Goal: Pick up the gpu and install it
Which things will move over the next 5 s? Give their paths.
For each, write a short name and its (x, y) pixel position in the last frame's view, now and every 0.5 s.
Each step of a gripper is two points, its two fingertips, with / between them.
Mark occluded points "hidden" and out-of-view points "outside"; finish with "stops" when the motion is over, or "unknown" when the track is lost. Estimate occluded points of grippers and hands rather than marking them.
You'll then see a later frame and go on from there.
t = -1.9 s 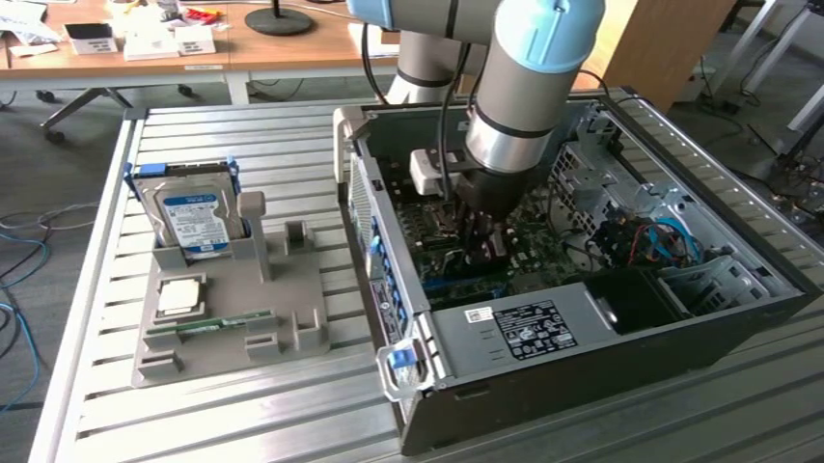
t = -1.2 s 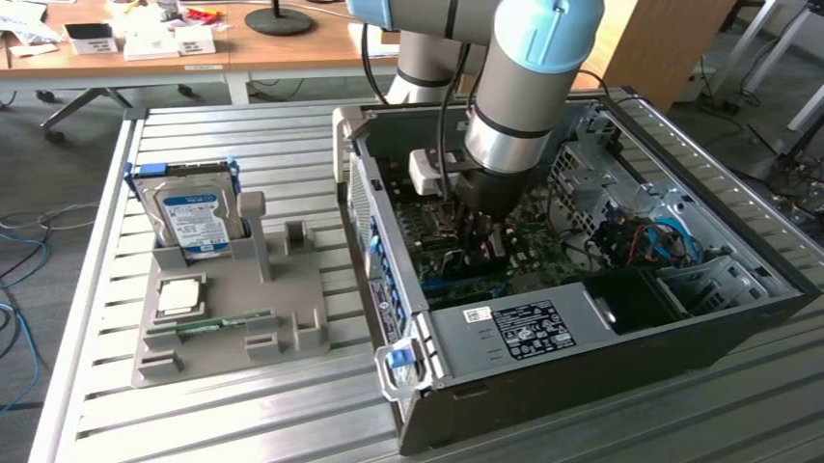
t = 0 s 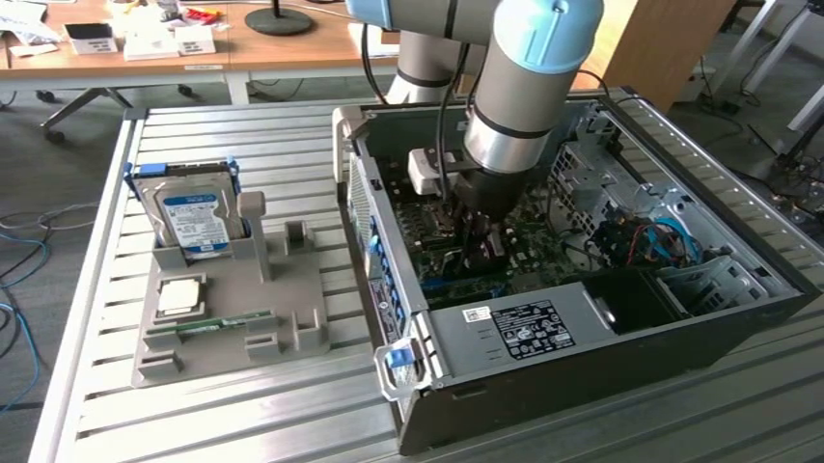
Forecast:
gripper: (458, 253)/(465, 272) (459, 249)/(467, 267) (461, 241)/(469, 260) (463, 233)/(470, 252) (464, 225)/(472, 244) (466, 219)/(474, 238) (466, 218)/(474, 237) (469, 217)/(477, 237) (471, 216)/(480, 235) (472, 212)/(481, 231) (473, 209)/(482, 228)

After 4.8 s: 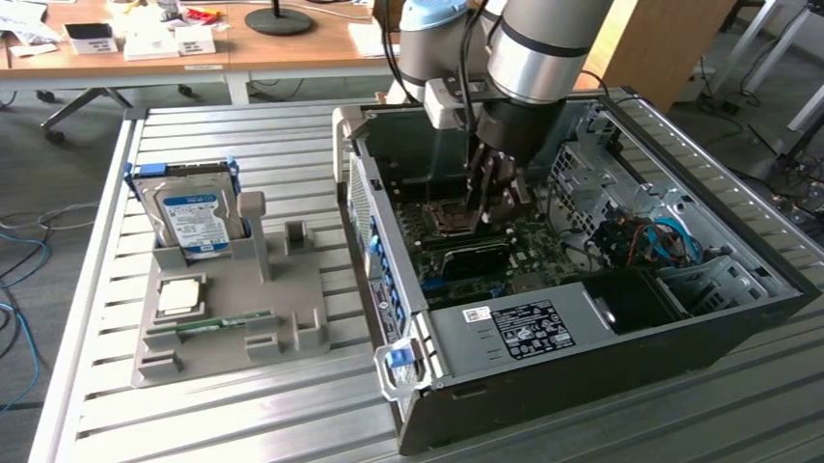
gripper: (473, 210)/(481, 230) (473, 207)/(482, 226) (473, 207)/(482, 226) (473, 207)/(482, 226) (474, 208)/(482, 226) (476, 214)/(479, 220) (478, 217)/(478, 217) (476, 220)/(476, 221) (474, 225)/(474, 226) stops

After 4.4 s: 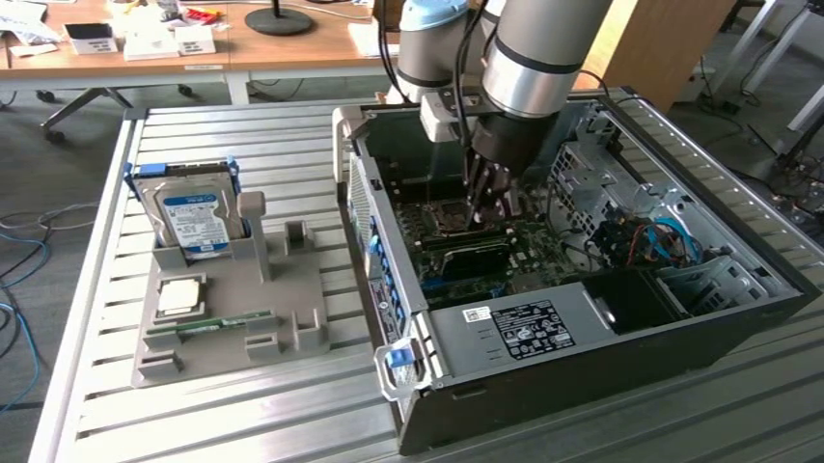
gripper: (473, 228)/(473, 228) (471, 227)/(472, 228) (469, 231)/(469, 231) (467, 236)/(467, 236) (467, 238)/(467, 238) (466, 241)/(467, 241) stops

